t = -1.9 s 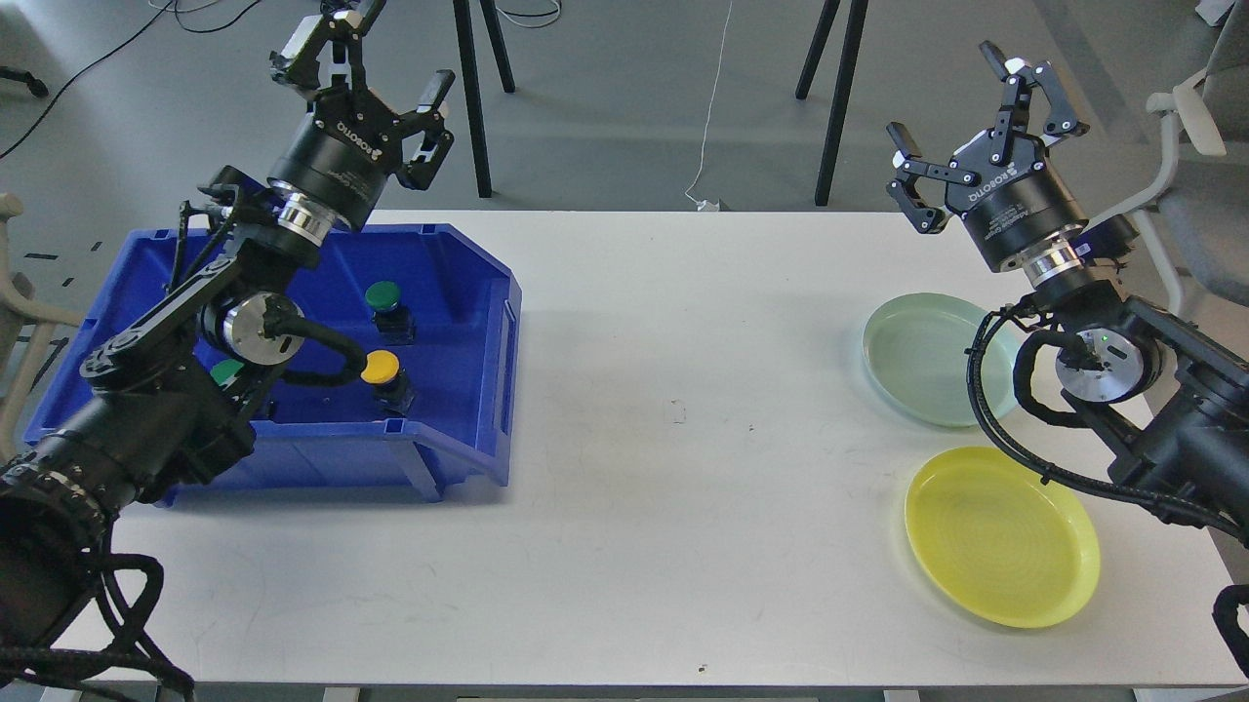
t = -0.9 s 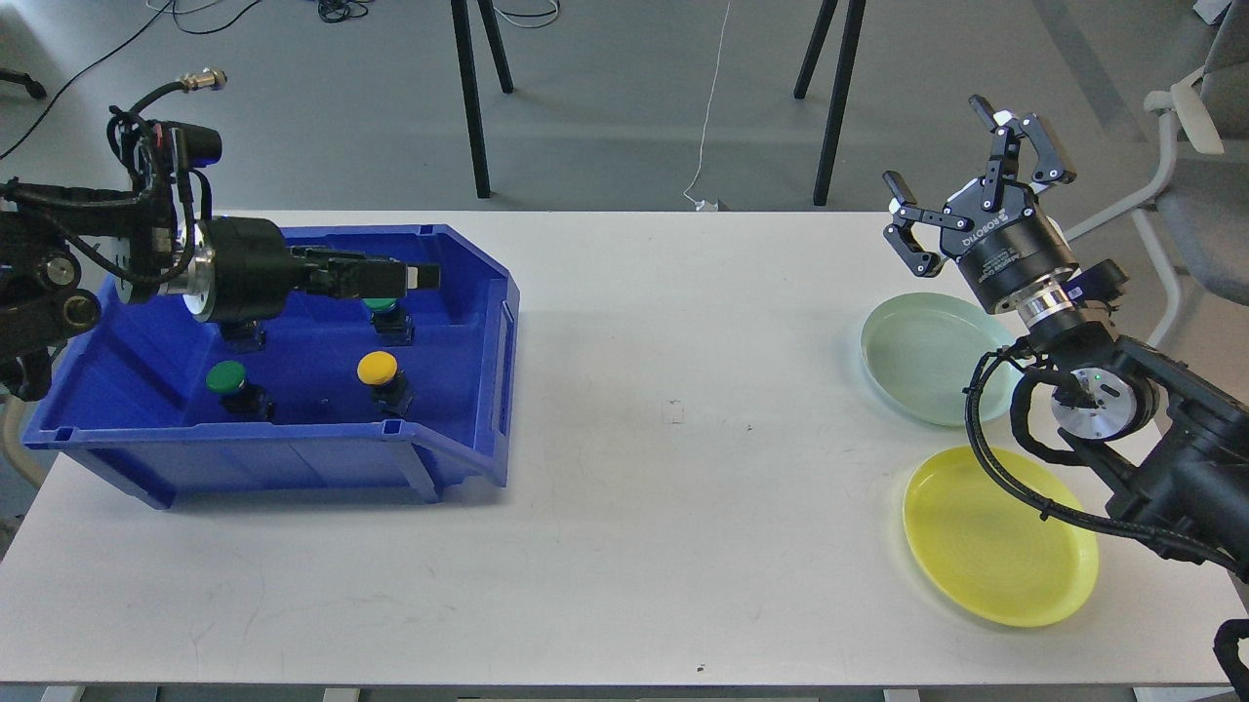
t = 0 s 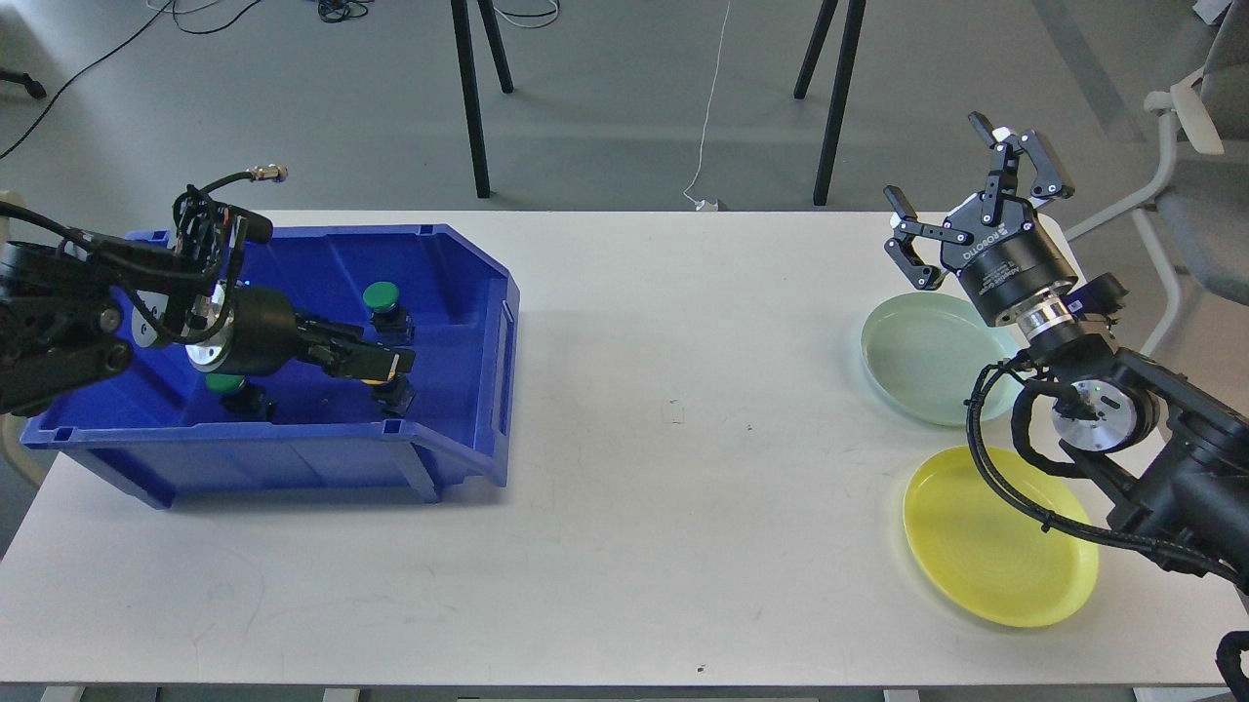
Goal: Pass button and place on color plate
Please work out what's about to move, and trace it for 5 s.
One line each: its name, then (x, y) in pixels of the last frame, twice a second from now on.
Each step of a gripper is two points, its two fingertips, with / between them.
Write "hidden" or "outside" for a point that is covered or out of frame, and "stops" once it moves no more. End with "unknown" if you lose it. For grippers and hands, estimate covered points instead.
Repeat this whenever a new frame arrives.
yellow push button: (384, 380) (387, 380) (388, 380) (390, 382) (392, 382) (382, 372) (410, 172) (619, 191) (668, 208) stops
robot's left gripper: (402, 361)/(352, 342) (407, 374)/(358, 355) (397, 381)/(347, 363) (406, 380)/(360, 363) (408, 377)/(380, 367) (390, 366)/(386, 365) (384, 189)/(380, 190) (611, 140)/(611, 147) (636, 192)/(637, 199) stops
robot's right gripper: (972, 118)/(894, 184) (972, 121)/(894, 187) (973, 125)/(895, 191) (974, 131)/(897, 196) (975, 134)/(897, 199) (975, 135)/(898, 200) (1011, 110)/(924, 172) (1018, 107)/(928, 174) (820, 184)/(753, 264) (748, 188)/(690, 268) (697, 178)/(647, 256)

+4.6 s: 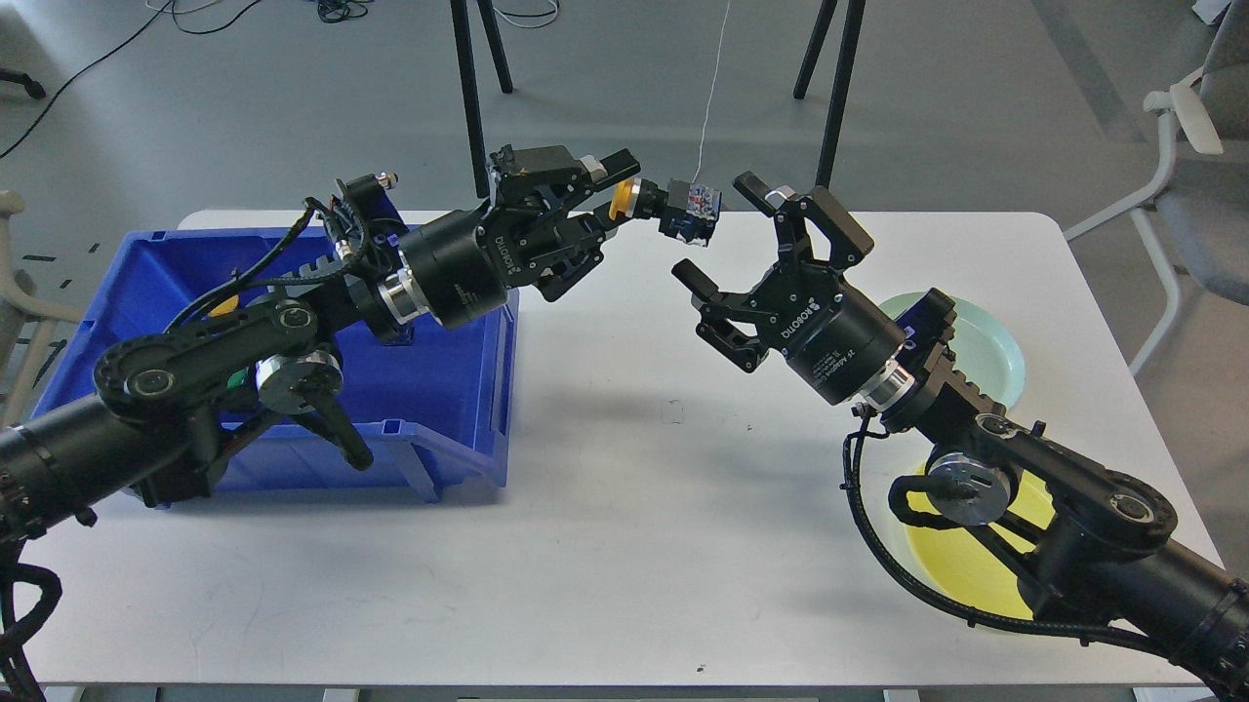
yellow push button: (665, 207) (663, 207) (654, 218) (690, 265) (702, 269) (853, 308) (1022, 408) (1038, 507) (1046, 514) (1042, 504) (1027, 507)
robot's left gripper: (637, 193)/(638, 200) (637, 193)/(638, 200) (636, 193)/(637, 200) (636, 194)/(637, 201) (623, 167)/(634, 229) (602, 147)/(622, 219) (601, 149)/(621, 221) (601, 151)/(621, 223) (601, 151)/(621, 223) (601, 151)/(622, 223) (574, 126)/(596, 200)
robot's right gripper: (738, 181)/(680, 261) (690, 177)/(641, 255) (643, 211)/(638, 219) (648, 212)/(647, 213) (659, 215)/(659, 215) (802, 232)/(802, 232) (997, 380)/(997, 380) (1019, 458)/(1004, 477) (1051, 449)/(1005, 506) (1036, 441)/(984, 499) (1073, 252)/(982, 311)

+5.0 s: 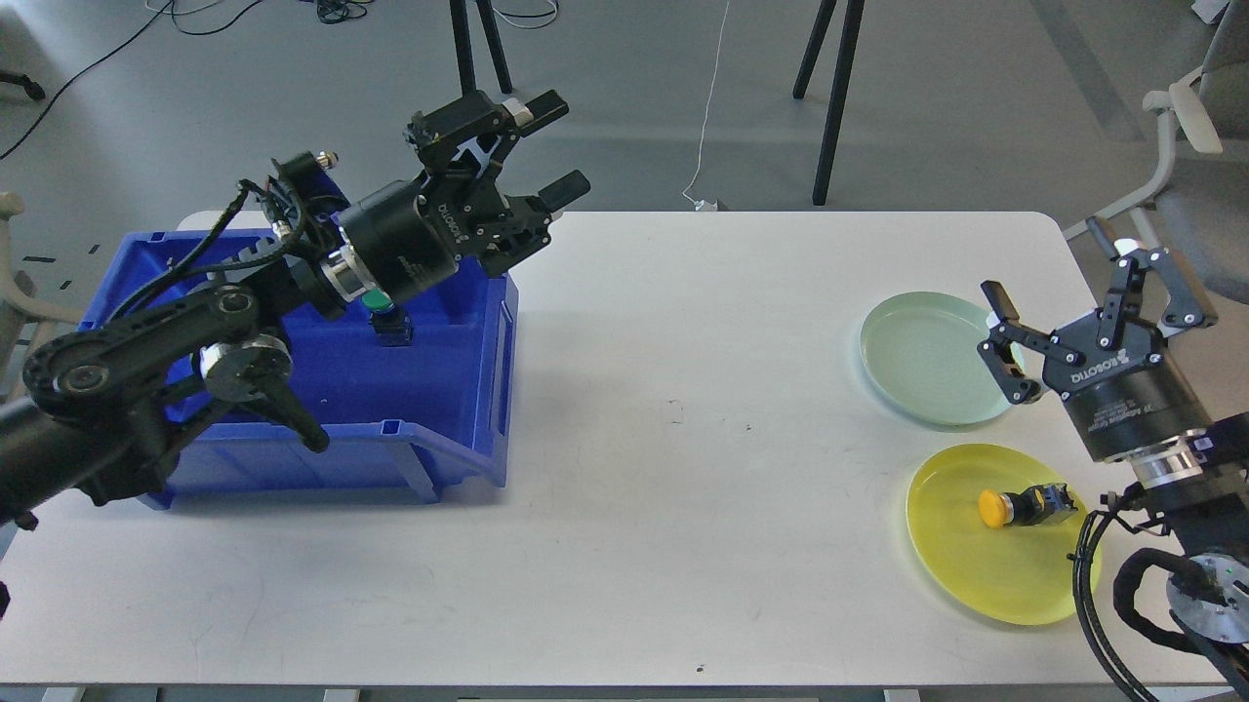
green push button: (238, 390) (238, 390) (238, 390) (238, 390) (238, 390) (238, 390) (240, 392) (263, 329) (479, 171) (630, 261) (634, 263)
robot's left gripper: (570, 124)/(592, 198) (397, 221)/(359, 240) (274, 362)/(217, 352) (261, 368)/(202, 358) (248, 377)/(189, 368) (252, 383)/(203, 375) (240, 384)/(231, 383) (256, 337)/(251, 337) (559, 200)/(558, 205) (617, 253)/(617, 258) (617, 253)/(617, 258)
robot's right gripper: (1079, 242)/(986, 301) (1125, 93)/(1000, 155) (1111, 129)/(993, 187) (1106, 142)/(990, 198) (1107, 146)/(990, 202) (1107, 149)/(990, 205) (1108, 152)/(992, 207) (1117, 147)/(999, 202) (1111, 148)/(997, 207) (867, 205)/(799, 276) (728, 231)/(675, 302)

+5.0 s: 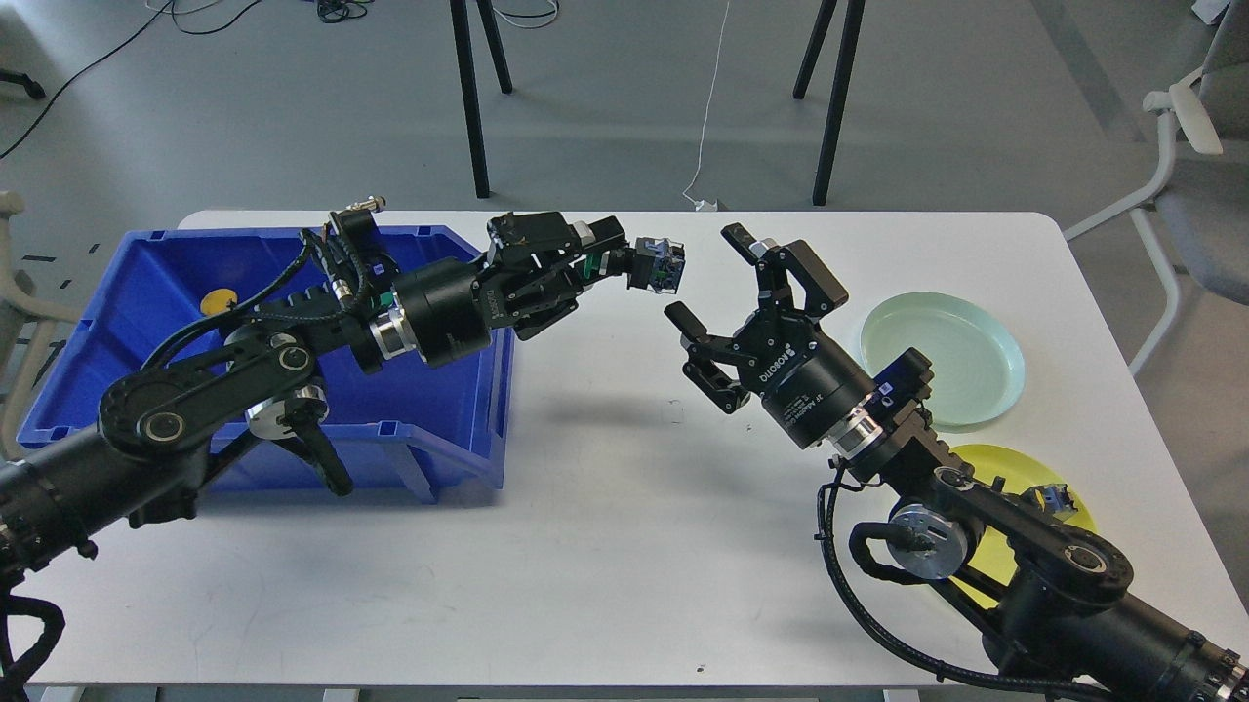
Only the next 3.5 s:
green push button: (634, 263) (634, 263) (632, 268) (637, 269) (721, 260) (1009, 285) (973, 335) (919, 350)
robot's left gripper: (617, 253)/(617, 258) (617, 253)/(616, 258) (616, 253)/(616, 258) (609, 231)/(608, 284) (597, 217)/(600, 277) stops
robot's right gripper: (725, 231)/(672, 303) (680, 225)/(630, 295) (634, 247)/(631, 252) (637, 254)/(637, 255) (715, 242)/(714, 243) (1034, 289)/(1033, 290) (984, 308)/(991, 339) (986, 298)/(996, 345)

